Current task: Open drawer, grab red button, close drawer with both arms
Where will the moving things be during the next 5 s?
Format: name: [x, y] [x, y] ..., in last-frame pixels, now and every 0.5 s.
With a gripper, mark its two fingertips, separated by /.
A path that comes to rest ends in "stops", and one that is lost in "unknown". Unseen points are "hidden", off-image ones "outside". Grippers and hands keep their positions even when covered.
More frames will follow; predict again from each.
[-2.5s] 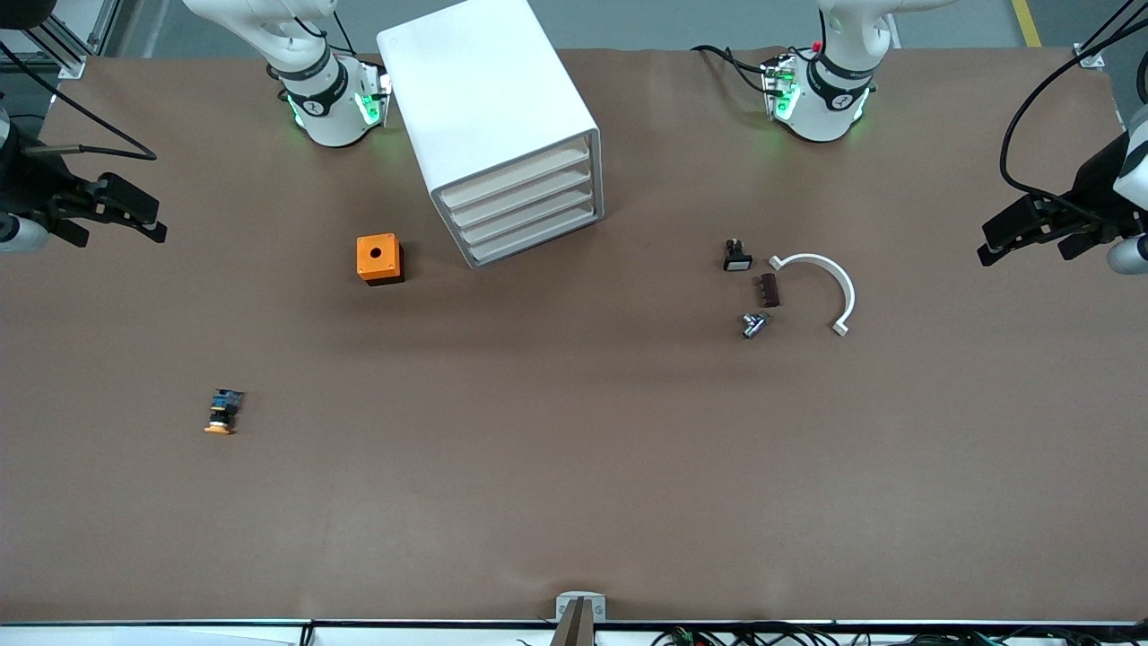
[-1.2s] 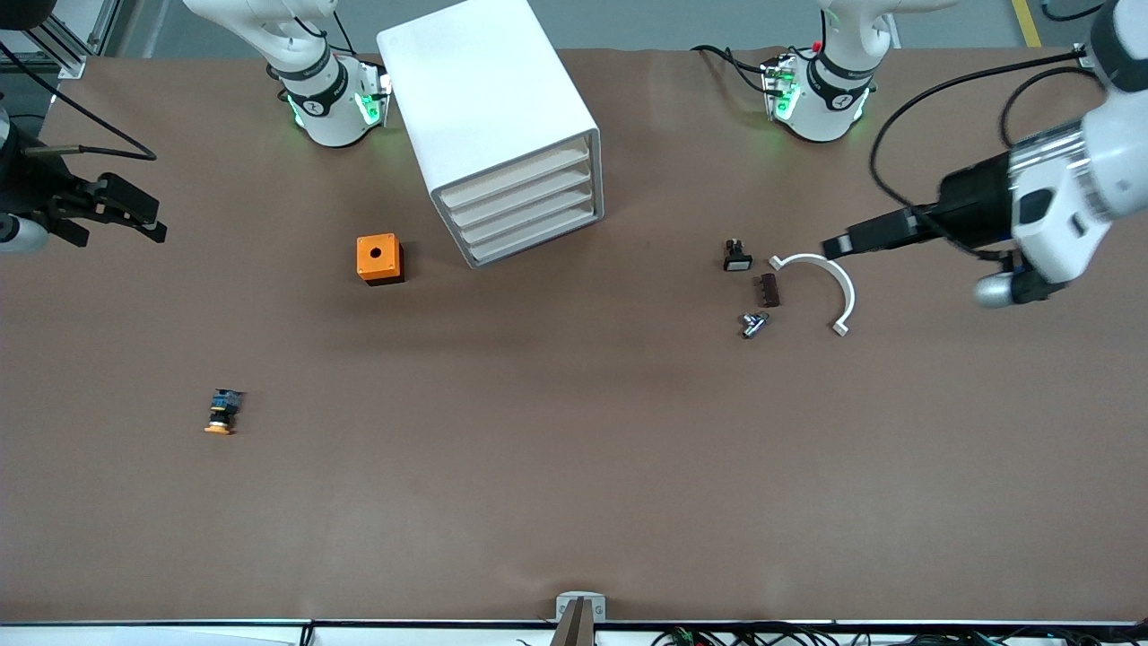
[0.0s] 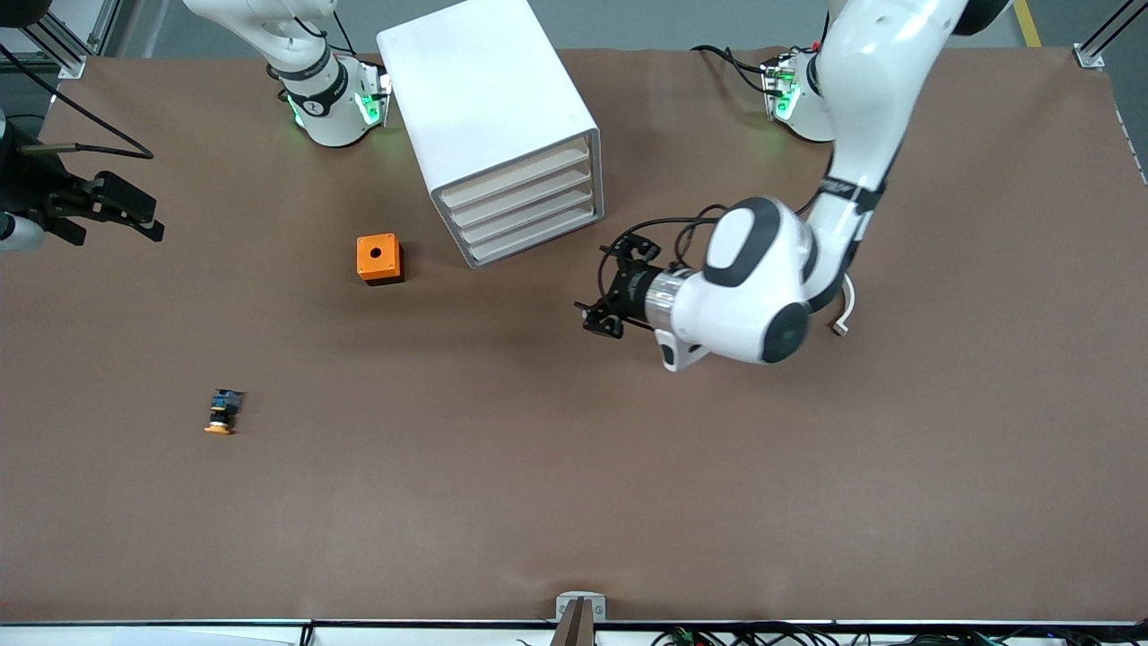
white drawer: [500, 136] [500, 136] [500, 136] [500, 136] [500, 136] [502, 141] [512, 163] [522, 187] [533, 207] [536, 215] [536, 215]
red push button: hidden hidden hidden hidden hidden hidden hidden [548, 193] [559, 214] stops
robot's left gripper: [577, 302]/[600, 251] [573, 258]/[584, 210] [577, 226]/[581, 190] [574, 210]/[573, 191] [570, 186]/[568, 171] [568, 175]/[567, 169] [570, 179]/[569, 174] [590, 216]/[590, 212] [602, 234]/[602, 230] [613, 252]/[613, 244] [611, 292]/[626, 258]
robot's right gripper: [88, 239]/[160, 235] [89, 249]/[160, 245] [88, 271]/[156, 270] [105, 293]/[168, 295] [105, 301]/[168, 302] [104, 301]/[167, 302] [104, 301]/[167, 302] [105, 300]/[168, 302] [114, 298]/[175, 303] [206, 280]/[264, 299] [338, 244]/[391, 273]

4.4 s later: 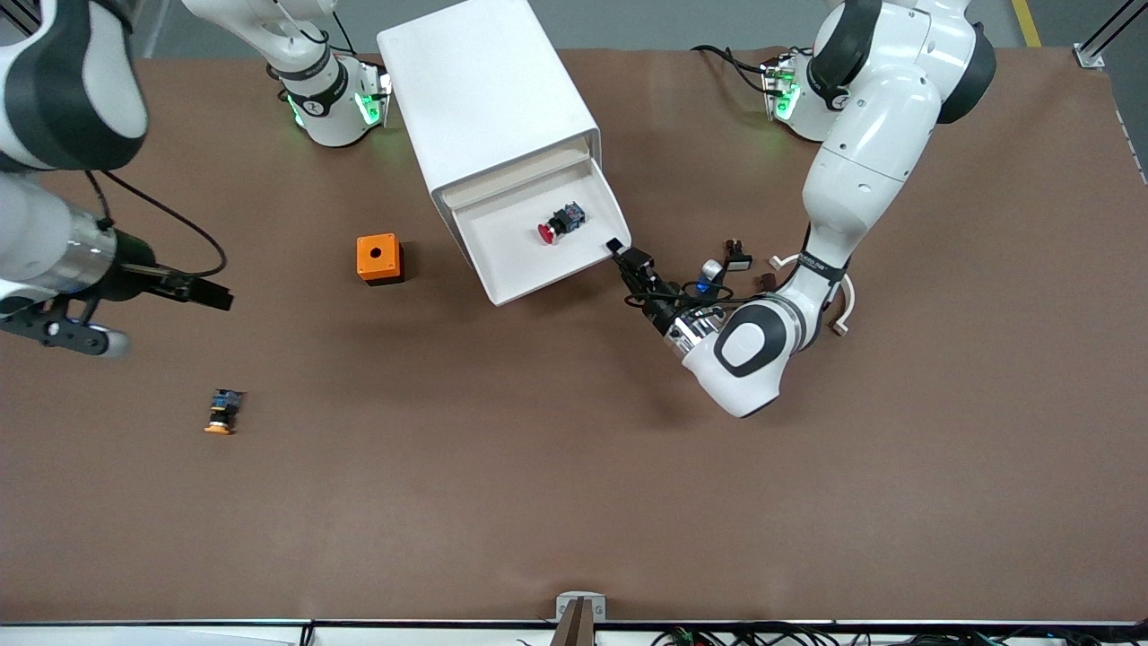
red push button: [561, 222] [561, 222] [561, 222] [561, 222] [561, 222] [561, 222] [561, 222] [563, 221] [466, 285] [323, 357] [265, 397]
robot's left gripper: [609, 245]/[609, 240] [612, 280]/[622, 253] [619, 321]/[645, 278] [647, 358]/[681, 319] [669, 376]/[710, 346] [659, 391]/[700, 360] [650, 386]/[693, 357] [646, 383]/[690, 355] [625, 366]/[670, 339] [577, 338]/[620, 312] [542, 298]/[584, 274]
robot's right gripper: [168, 287]/[228, 302] [302, 254]/[357, 279] [432, 222]/[481, 252] [500, 205]/[544, 233] [536, 206]/[575, 235] [544, 206]/[580, 235] [554, 213]/[576, 232] [560, 216]/[577, 231] [480, 269]/[501, 283] [322, 343]/[348, 349] [245, 398]/[270, 397]

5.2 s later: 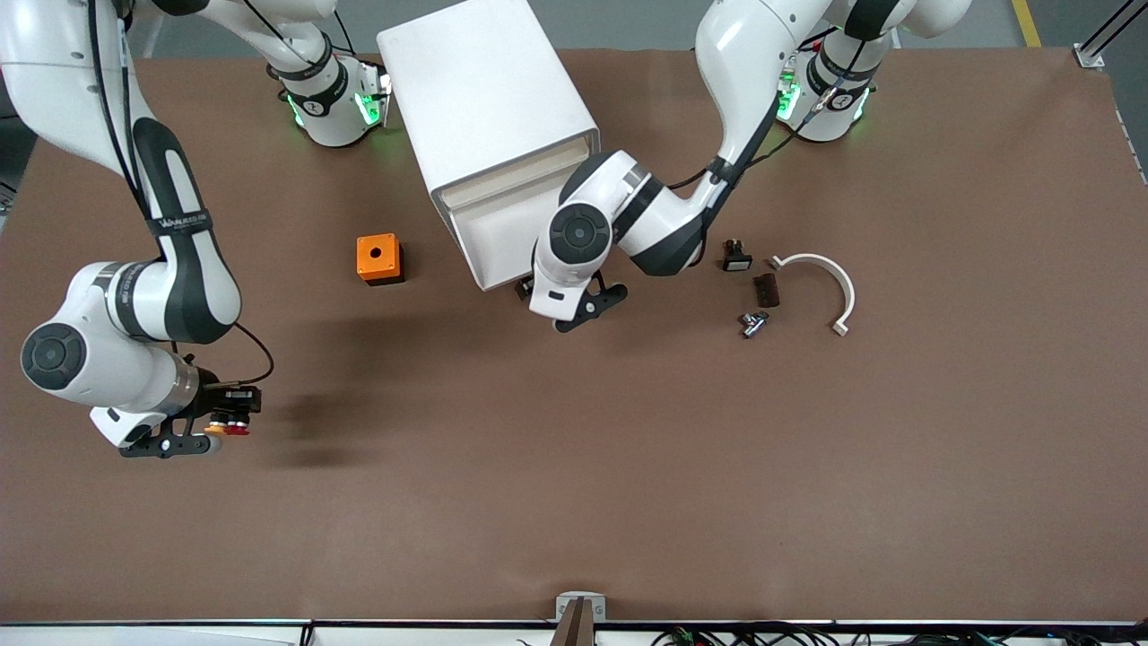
white drawer: [527, 203] [514, 169] [502, 141] stops
red push button: [239, 415] [245, 418] [256, 418] [267, 415] [273, 415] stops
robot's left gripper: [532, 286]/[574, 263] [508, 253]/[550, 230] [498, 233]/[539, 211] [495, 228]/[536, 206] [503, 254]/[543, 228] [535, 272]/[583, 244] [640, 248]/[696, 224] [781, 224]/[842, 208] [866, 221]/[925, 210] [900, 239]/[956, 230] [931, 246]/[989, 237]
robot's right gripper: [232, 408]/[256, 407] [239, 415]/[262, 414] [250, 414]/[272, 413] [260, 413]/[281, 412] [267, 412]/[288, 411] [262, 412]/[291, 411] [240, 416]/[287, 415] [224, 394]/[276, 393] [215, 365]/[272, 362] [193, 359]/[253, 356] [156, 375]/[220, 374]

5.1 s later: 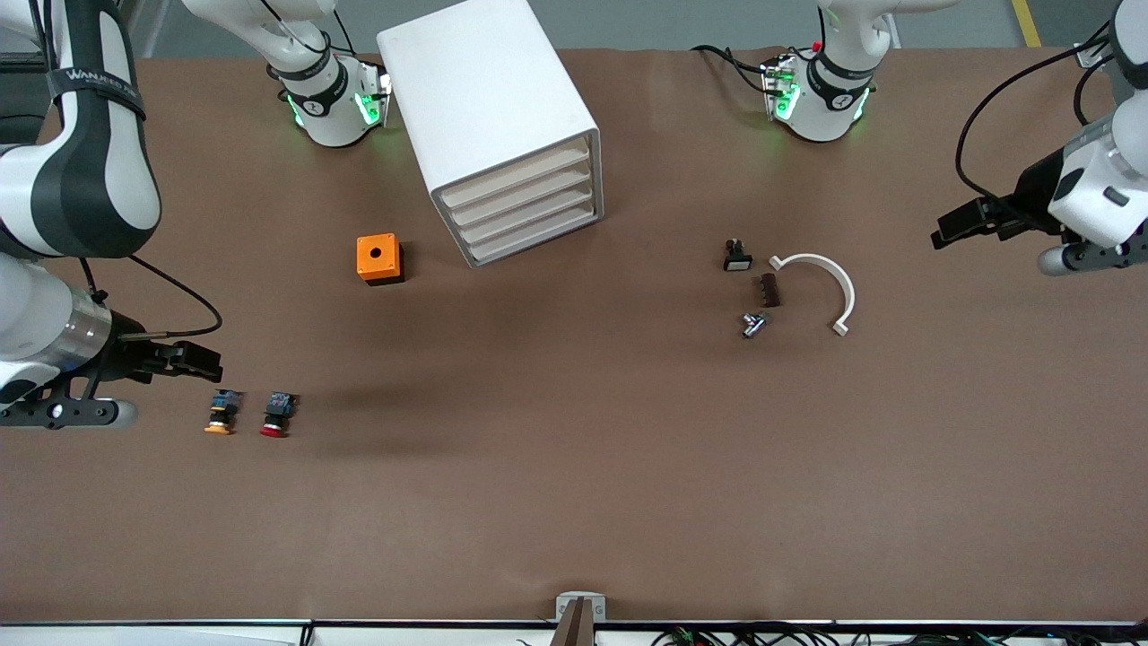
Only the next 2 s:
robot's left gripper: [937, 242]/[997, 234] [981, 228]/[1047, 221] [978, 246]/[1045, 239] stops
robot's right gripper: [153, 377]/[218, 376] [154, 364]/[217, 363] [131, 346]/[195, 347] [123, 317]/[188, 318] [103, 304]/[171, 305]

